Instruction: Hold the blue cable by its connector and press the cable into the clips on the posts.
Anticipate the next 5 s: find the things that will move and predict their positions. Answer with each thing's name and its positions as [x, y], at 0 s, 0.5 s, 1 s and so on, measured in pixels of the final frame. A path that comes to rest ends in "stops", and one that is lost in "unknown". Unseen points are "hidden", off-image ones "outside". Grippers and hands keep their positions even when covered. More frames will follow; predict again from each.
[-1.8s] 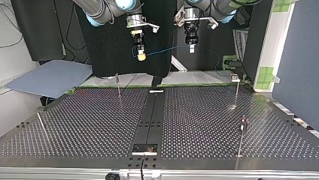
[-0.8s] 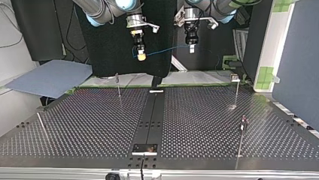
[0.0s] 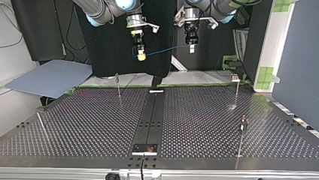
blue cable: [186, 46] [186, 46] [186, 46] [186, 45] [186, 43] [186, 42] [186, 42] [188, 42] [191, 41] [193, 41] [196, 52]
robot's left gripper: [192, 52] [192, 52] [192, 52] [192, 52] [191, 49] [191, 49] [191, 49] [193, 48] [203, 39] [203, 47] [208, 58]
robot's right gripper: [143, 57] [143, 57] [143, 57] [143, 57] [145, 55] [147, 51] [147, 51] [149, 51] [150, 51] [150, 54] [151, 61]

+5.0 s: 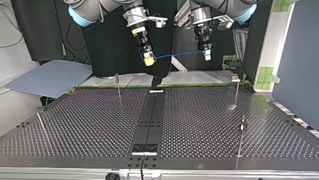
blue cable: [196, 52] [200, 61] [206, 69] [211, 77] [217, 85] [222, 92] [226, 98] [228, 104] [230, 107] [231, 110] [232, 114]
robot's left gripper: [208, 58] [214, 68] [218, 74] [227, 85] [238, 96] [250, 102] [251, 110] [256, 113] [260, 117] [262, 123] [264, 126]
robot's right gripper: [151, 61] [151, 67] [151, 75] [154, 83] [163, 90] [167, 100] [173, 105] [176, 106] [177, 111] [177, 113] [175, 114]

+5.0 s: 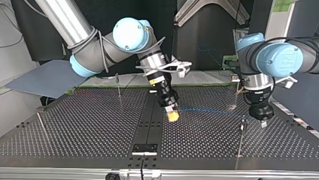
blue cable: [232, 114] [233, 118] [234, 121] [234, 124] [233, 125] [232, 123] [232, 122] [231, 125] stops
robot's left gripper: [264, 126] [264, 134] [268, 139] [263, 143] [261, 143] [261, 143] [261, 138] [262, 125] [254, 111] [257, 104] [248, 103]
robot's right gripper: [175, 114] [168, 117] [165, 122] [159, 128] [155, 132] [157, 130] [158, 129] [156, 130] stops

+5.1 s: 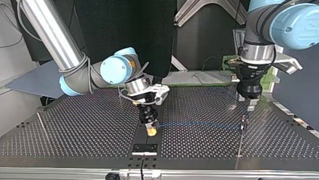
robot's left gripper: [247, 104] [248, 107] [246, 107] [249, 106] [248, 106] [240, 111] [222, 117] [225, 123] [223, 130] [222, 134] [220, 133]

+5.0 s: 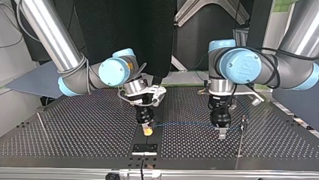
blue cable: [228, 127] [228, 127] [228, 126] [227, 124] [224, 119] [222, 113] [220, 108] [218, 106] [216, 103] [213, 103] [210, 104]
robot's left gripper: [220, 133] [221, 133] [218, 133] [214, 128] [206, 116] [195, 99] [188, 87] [185, 85] [180, 75] [177, 71] [167, 71]
robot's right gripper: [151, 128] [151, 128] [151, 128] [151, 124] [151, 114] [153, 105] [148, 97] [150, 80] [145, 69] [142, 60] [133, 53]

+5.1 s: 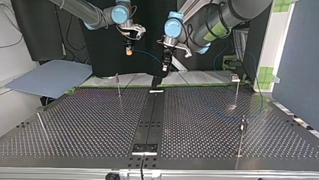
blue cable: [209, 104] [209, 101] [208, 98] [207, 87] [204, 78] [202, 73] [202, 73] [201, 76] [201, 77] stops
robot's left gripper: [165, 70] [156, 65] [148, 60] [147, 61] [142, 59] [136, 63] [129, 70] [127, 72] [128, 74] [128, 73] [129, 76]
robot's right gripper: [131, 51] [124, 50] [115, 56] [108, 58] [100, 63] [98, 64] [98, 66] [98, 68] [96, 72] [97, 74] [94, 77]

